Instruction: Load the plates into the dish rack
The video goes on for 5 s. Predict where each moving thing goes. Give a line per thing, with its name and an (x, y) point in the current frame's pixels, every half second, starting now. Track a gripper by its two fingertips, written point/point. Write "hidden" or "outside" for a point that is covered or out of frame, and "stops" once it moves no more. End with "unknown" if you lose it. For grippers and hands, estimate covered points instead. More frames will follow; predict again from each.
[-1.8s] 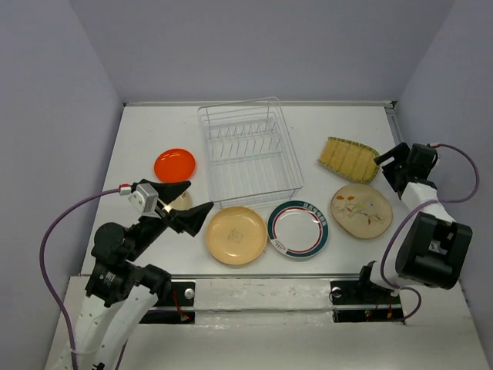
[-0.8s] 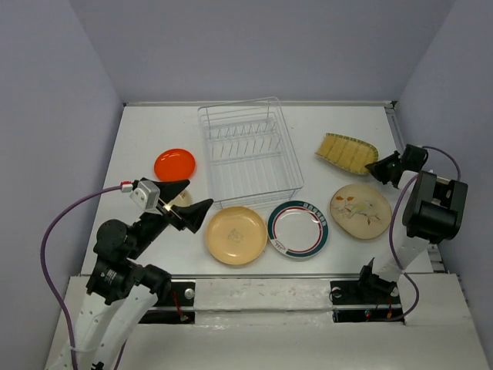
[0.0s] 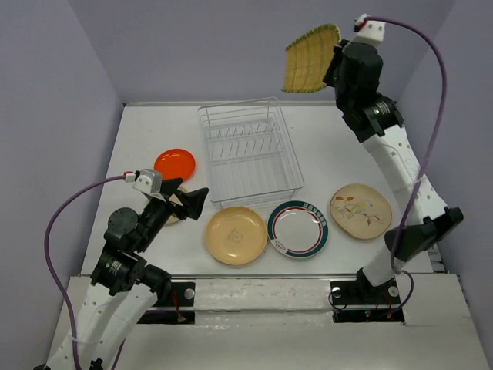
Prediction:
yellow woven plate: (310, 59) (275, 102) (277, 115) (278, 116) (278, 116) (275, 120) stops
robot's right gripper: (333, 60)/(334, 60) (292, 95)/(293, 95) (291, 102)/(292, 102) (291, 97)/(292, 97) (291, 97)/(292, 97) (285, 105)/(286, 105) (284, 111)/(300, 108) (285, 111)/(303, 110) (296, 211)/(305, 213) (358, 192)/(370, 208) (387, 207)/(398, 230)

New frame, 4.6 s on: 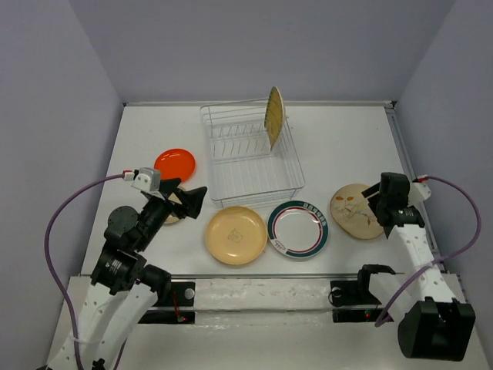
beige floral plate: (360, 211) (360, 211) (351, 197) (344, 181) (362, 167) (347, 147) (303, 123) (265, 103) (263, 118) (269, 126) (269, 126)
robot's right gripper: (371, 194)/(382, 211) (382, 207)/(393, 231) (366, 203)/(369, 213) (363, 192)/(364, 197) (381, 190)/(381, 190) (366, 118)/(366, 118) (276, 77)/(276, 77) (267, 88)/(267, 88) (267, 107)/(267, 107) (266, 109)/(285, 107) (280, 123)/(294, 121)

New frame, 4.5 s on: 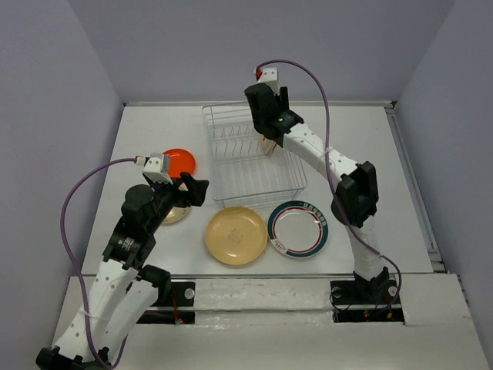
green-rimmed white plate: (297, 229) (297, 229) (297, 229) (297, 229) (291, 226) (310, 211) (313, 166) (282, 121) hidden hidden hidden
robot's right gripper: (266, 109)/(285, 107) (280, 123)/(294, 122) (312, 224)/(330, 230) (315, 237)/(329, 244) (317, 235)/(318, 236) (332, 221)/(332, 221) (358, 172)/(359, 172) (282, 96)/(282, 96) (283, 97)/(283, 97) (272, 107)/(273, 107) (261, 124)/(269, 122)

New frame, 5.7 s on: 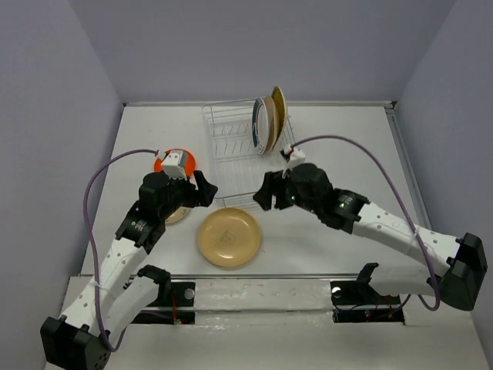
round yellow plate: (229, 237) (229, 237) (235, 237) (265, 225) (267, 181) (256, 125) (254, 97) (256, 105) (258, 113) (258, 118) (256, 121)
robot's left gripper: (196, 185)/(217, 187) (203, 191)/(223, 192) (214, 194)/(234, 194) (232, 190)/(255, 192) (192, 147)/(219, 150) (183, 176)/(212, 179) (187, 175)/(215, 180) (187, 175)/(215, 179) stops
robot's right gripper: (255, 193)/(271, 189) (252, 233)/(267, 234) (262, 235)/(262, 235) (295, 222)/(295, 222) (302, 170)/(302, 170) (265, 104)/(265, 104) (269, 92)/(269, 92) (267, 101)/(267, 101) (265, 105)/(265, 105) (262, 108)/(270, 106) (242, 94)/(264, 89)

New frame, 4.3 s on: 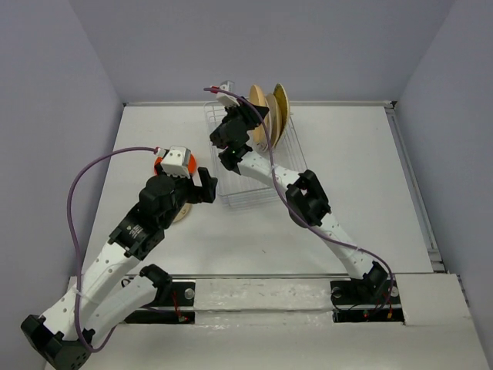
round yellow plate: (259, 116) (257, 119) (255, 122) stops
small orange plate: (175, 166) (175, 166) (175, 166) (175, 166) (175, 166) (174, 161) (172, 156) (183, 141) (206, 153) (219, 151) (236, 131)
robot's left gripper: (188, 174)/(215, 178) (187, 173)/(214, 177) (183, 171)/(210, 172) (159, 174)/(178, 163) (148, 183)/(162, 168) (150, 173)/(161, 162) (158, 161)/(158, 161) (150, 127)/(150, 127) (186, 160)/(186, 160) (184, 169)/(198, 167) (171, 175)/(193, 174)
robot's right gripper: (265, 107)/(268, 106) (253, 106)/(268, 103) (238, 92)/(264, 85) (243, 206)/(249, 196) (263, 218)/(267, 207) (268, 213)/(273, 206) (262, 208)/(267, 202) (232, 179)/(245, 170) (217, 158)/(232, 151) (225, 157)/(226, 157) (247, 120)/(248, 120)

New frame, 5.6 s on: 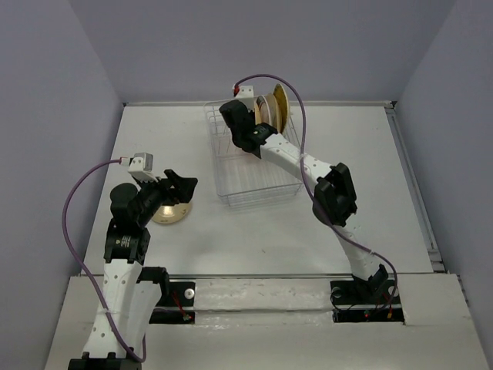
small cream plate: (169, 203) (169, 203) (169, 203) (169, 203) (169, 203) (169, 203) (170, 199) (179, 173) (204, 164) (222, 179) hidden
robot's left gripper: (173, 179)/(195, 178) (174, 179)/(196, 178) (174, 179)/(196, 178) (173, 179)/(195, 178) (153, 183)/(176, 175) (144, 208)/(156, 193) (152, 217)/(156, 209) (151, 193)/(151, 193) (182, 166)/(182, 166) (195, 176)/(205, 179) (182, 180)/(205, 185)
robot's right gripper: (246, 123)/(247, 123) (252, 117)/(253, 117) (248, 122)/(249, 122) (235, 128)/(253, 126) (197, 200)/(204, 197) (234, 195)/(242, 192) (245, 193)/(253, 189) (229, 201)/(249, 190) (219, 171)/(239, 161) (229, 172)/(229, 172) (237, 108)/(238, 107)

